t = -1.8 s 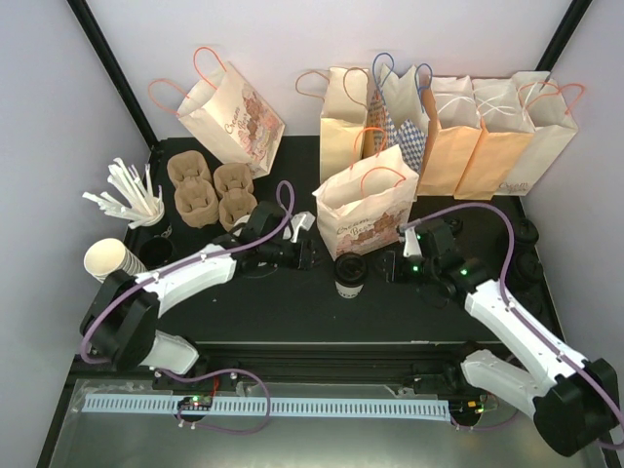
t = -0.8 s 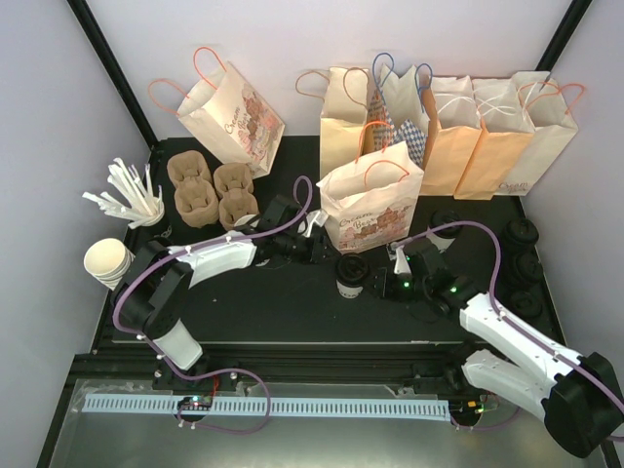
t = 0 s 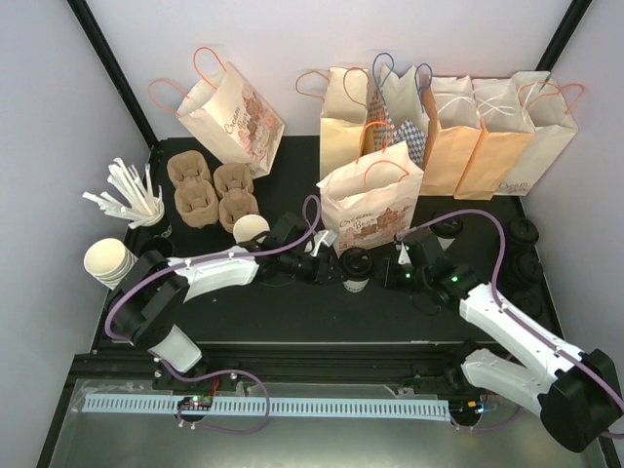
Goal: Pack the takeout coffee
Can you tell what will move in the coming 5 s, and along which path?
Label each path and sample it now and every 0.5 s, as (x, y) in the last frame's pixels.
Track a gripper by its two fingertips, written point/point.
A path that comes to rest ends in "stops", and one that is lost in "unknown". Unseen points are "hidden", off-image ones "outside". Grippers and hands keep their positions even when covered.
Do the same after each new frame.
left gripper: (349, 279)/(349, 265) (338, 270)/(338, 259) (338, 270)/(338, 259) (338, 270)/(338, 259) (340, 270)/(340, 259) (347, 271)/(346, 258) (349, 270)/(348, 258) (347, 268)/(347, 256) (336, 266)/(337, 255) (318, 263)/(319, 253) (296, 265)/(301, 250)
right gripper: (372, 278)/(374, 266) (379, 272)/(381, 259) (376, 266)/(378, 254) (373, 261)/(374, 249) (371, 257)/(371, 246) (371, 258)/(372, 246) (371, 259)/(373, 247) (374, 262)/(376, 249) (369, 267)/(369, 250) (357, 273)/(355, 251) (354, 278)/(350, 254)

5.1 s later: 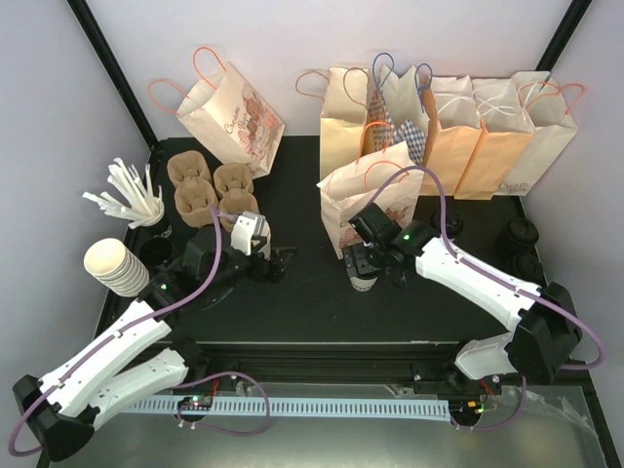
coffee cup with black lid: (364, 268) (364, 268) (364, 268) (380, 259) (425, 253) (436, 255) (433, 259) stops
left gripper: (291, 265)/(296, 250) (284, 263)/(290, 248) (272, 257)/(277, 237) (272, 257)/(276, 237) (271, 257)/(275, 237) (270, 257)/(274, 237) (264, 250)/(266, 232) (249, 215)/(247, 199) (245, 189)/(242, 174) (243, 213)/(241, 198) (237, 216)/(235, 202)
right gripper: (354, 279)/(348, 254) (354, 281)/(348, 257) (356, 279)/(350, 256) (370, 274)/(365, 250) (413, 264)/(414, 241) (421, 257)/(424, 234) (412, 251)/(415, 228) (399, 253)/(400, 235) (388, 260)/(390, 247) stops

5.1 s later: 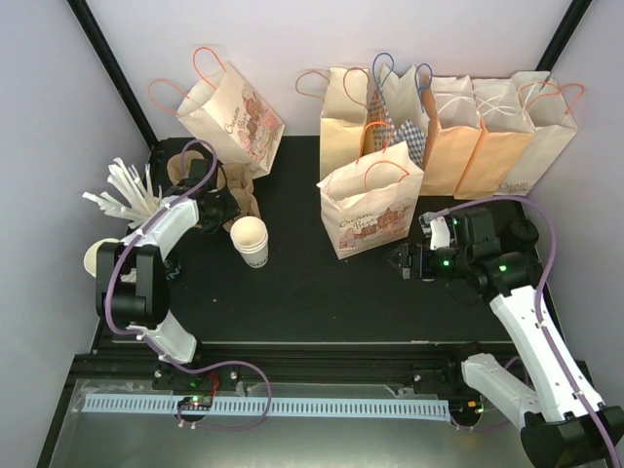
cream printed paper bag: (232, 121) (232, 121) (232, 121) (232, 122) (232, 124) (232, 127) (231, 131) (230, 135) stops
brown pulp cup carrier: (235, 193) (235, 193) (236, 192) (235, 187) (234, 182) (236, 173) (241, 162) (246, 151) (267, 191) (298, 264) (311, 290)
left gripper: (235, 216)/(234, 203) (231, 216)/(230, 203) (230, 214)/(229, 206) (229, 202)/(228, 194) (228, 189)/(226, 182) (228, 180)/(226, 174) (229, 174)/(226, 168) (230, 167)/(227, 163) (246, 205)/(244, 201) (273, 275)/(272, 269) (280, 304)/(280, 291)
right gripper: (387, 261)/(389, 251) (387, 261)/(389, 251) (385, 260)/(387, 251) (386, 260)/(387, 251) (386, 260)/(388, 251) (386, 260)/(388, 251) (386, 260)/(388, 251) (385, 260)/(387, 251) (384, 260)/(386, 251) (378, 265)/(378, 257) (344, 304)/(336, 289)

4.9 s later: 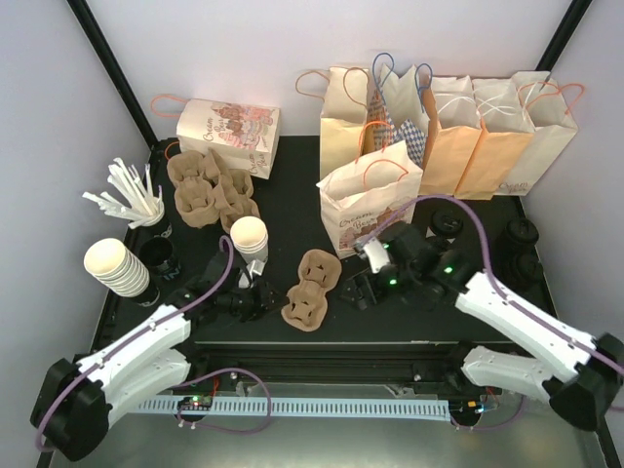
open printed bag with orange handles: (370, 200) (371, 201) (371, 201) (371, 201) (371, 201) (371, 201) (371, 201) (371, 202) (371, 205) (370, 211) (367, 219)
brown pulp cup carrier: (312, 290) (304, 290) (304, 290) (304, 290) (302, 289) (298, 277) (322, 218) (369, 152) (369, 159) (372, 165) (377, 169)
left gripper: (281, 306)/(282, 293) (273, 290)/(270, 276) (250, 271)/(251, 255) (250, 271)/(251, 254) (249, 271)/(250, 254) (248, 269)/(249, 252) (262, 244)/(262, 226) (302, 208)/(304, 193) (330, 189)/(334, 178) (340, 187)/(345, 178) (335, 199)/(339, 192)
right gripper: (349, 304)/(341, 289) (310, 303)/(301, 291) (303, 309)/(292, 299) (306, 307)/(295, 299) (305, 303)/(298, 297) (301, 289)/(296, 284) (323, 225)/(319, 219) (369, 159)/(366, 153) (371, 164)/(370, 158) (375, 168)/(375, 162) (381, 171)/(380, 166)

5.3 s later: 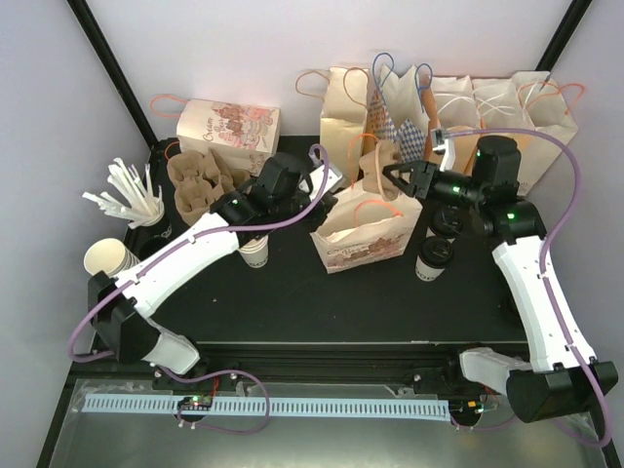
open printed bag with orange handles: (365, 224) (359, 213) (358, 212) (362, 219) (360, 227) (358, 228) (365, 231) (362, 233) (355, 237) (354, 245) (357, 252)
brown pulp cup carrier: (381, 172) (377, 191) (372, 207) (369, 219) (358, 228) (350, 236) (351, 240) (351, 243) (350, 247) (352, 254) (356, 260)
left gripper: (331, 207)/(335, 201) (324, 209)/(328, 203) (322, 213)/(325, 207) (327, 221)/(331, 215) (326, 230)/(329, 224) (321, 228)/(324, 222) (329, 228)/(333, 223) (331, 229)/(335, 224) (329, 231)/(332, 226) (329, 233)/(331, 227) (330, 242)/(335, 233)
right gripper: (384, 174)/(384, 169) (383, 196)/(383, 190) (378, 213)/(378, 207) (371, 224)/(371, 219) (359, 233)/(359, 227) (353, 239)/(353, 232) (355, 244)/(353, 236) (354, 247)/(351, 239) (351, 253)/(348, 245) (353, 261)/(349, 253) (355, 267)/(351, 260)

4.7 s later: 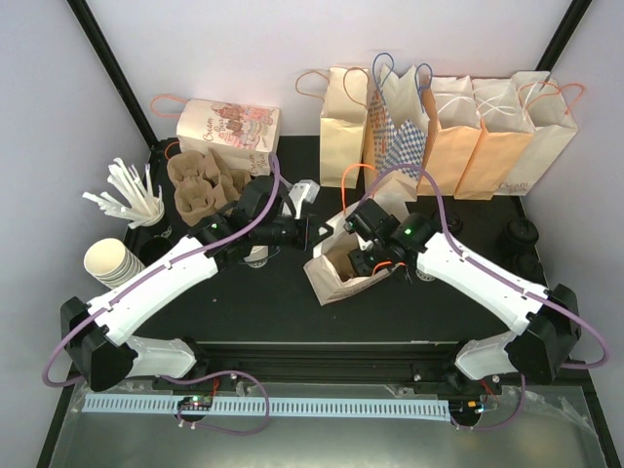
open printed bag with orange handles: (357, 250) (358, 254) (358, 254) (358, 254) (358, 255) (358, 257) (360, 259) (358, 259) (363, 264) (361, 267) (358, 270)
brown pulp cup carrier: (355, 257) (357, 262) (357, 262) (357, 262) hidden hidden hidden hidden (360, 276) stops
left gripper: (331, 235)/(332, 228) (330, 248)/(336, 237) (352, 271)/(344, 251) (365, 275)/(359, 263) (375, 271)/(372, 262) (376, 281)/(373, 275) (384, 296)/(382, 290) (403, 318)/(402, 313) (378, 289)/(366, 253) (351, 269)/(347, 244) (324, 249)/(329, 237)
right gripper: (356, 264)/(352, 256) (355, 270)/(350, 262) (355, 270)/(350, 262) (355, 270)/(350, 262) (355, 270)/(350, 263) (353, 272)/(347, 264) (352, 272)/(346, 265) (353, 273)/(347, 266) (360, 281)/(354, 274) (360, 286)/(353, 279) (360, 291)/(352, 283)

